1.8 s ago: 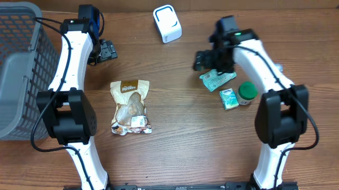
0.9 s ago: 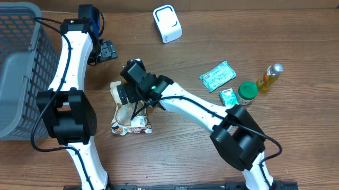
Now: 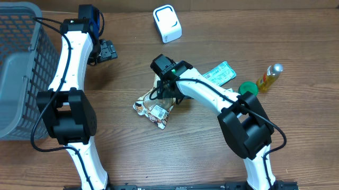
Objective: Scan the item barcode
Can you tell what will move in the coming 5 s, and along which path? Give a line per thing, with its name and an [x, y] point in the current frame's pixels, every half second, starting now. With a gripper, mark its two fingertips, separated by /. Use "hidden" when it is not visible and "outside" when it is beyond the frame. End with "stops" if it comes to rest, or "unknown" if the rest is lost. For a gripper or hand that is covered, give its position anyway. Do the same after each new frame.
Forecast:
beige and brown snack pouch: [158, 100] [159, 99] [160, 97] [160, 96] [160, 96] [160, 96] [160, 96] [160, 96] [160, 95] stops
robot's left gripper: [86, 66]/[110, 58] [86, 66]/[110, 58] [86, 66]/[110, 58] [86, 66]/[110, 58] [86, 66]/[110, 58] [86, 66]/[110, 58] [111, 77]/[128, 71] [135, 95]/[136, 95] [137, 105]/[137, 104] stops
robot's right gripper: [166, 95]/[189, 94] [173, 100]/[183, 100] [157, 119]/[161, 119] [143, 118]/[150, 118] [167, 84]/[181, 84] [166, 87]/[185, 87] [167, 88]/[186, 88] [168, 90]/[188, 90] [165, 93]/[185, 92] [167, 94]/[185, 95] [169, 90]/[184, 94]

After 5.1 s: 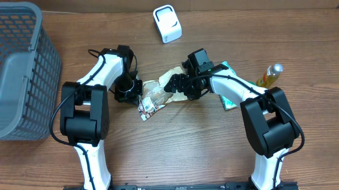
beige and brown snack pouch: [161, 93] [160, 92] [159, 92] [158, 92] [158, 92] [157, 92] [157, 90] [163, 88] [173, 91] [172, 41] [171, 12]
robot's left gripper: [138, 104]/[138, 104] [138, 104]/[138, 104] [138, 104]/[138, 104] [138, 104]/[138, 104] [137, 104]/[138, 104] [136, 104]/[136, 104] [114, 72]/[118, 70] [86, 72]/[110, 64] stops
robot's right gripper: [168, 90]/[182, 94] [164, 92]/[173, 95] [161, 92]/[168, 94] [161, 93]/[165, 95] [162, 94]/[164, 95] [163, 95]/[164, 95] [164, 92]/[165, 92] [182, 89]/[183, 89] [187, 94]/[187, 93] [184, 65]/[185, 64] [172, 15]/[173, 14]

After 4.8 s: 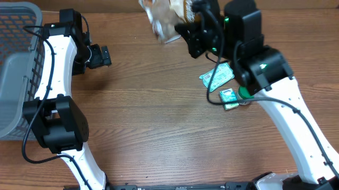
beige and brown snack pouch: [171, 12] hidden [155, 4] [160, 7] [160, 6] [161, 5] [167, 10] [176, 48] [175, 92] [172, 96] [171, 99]
robot's right gripper: [178, 24]/[180, 23] [165, 13]/[166, 13] [164, 17]/[164, 17] [169, 23]/[169, 22] [169, 20]/[169, 19] [168, 23]/[168, 23] [171, 20]/[171, 20] [179, 84]/[180, 83] [179, 95]/[198, 82] [189, 75]/[212, 67] [190, 74]/[213, 66]

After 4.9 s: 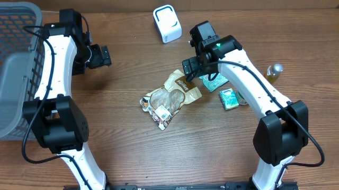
robot's right gripper: [190, 74]/[213, 66] [190, 74]/[213, 66] [190, 74]/[213, 66] [190, 74]/[213, 66] [167, 86]/[189, 74] [173, 74]/[201, 58] [239, 93]/[277, 78] [275, 137]/[314, 127] [261, 114]/[297, 103] [236, 108]/[264, 100] [228, 112]/[253, 106]

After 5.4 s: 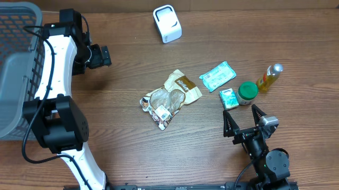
robot's left gripper: [85, 72]/[109, 64] [85, 72]/[109, 64] [61, 54]/[92, 45] [15, 102]/[63, 94] [53, 106]/[89, 99] [40, 113]/[82, 114] [74, 104]/[103, 103] [81, 114]/[108, 109] stops

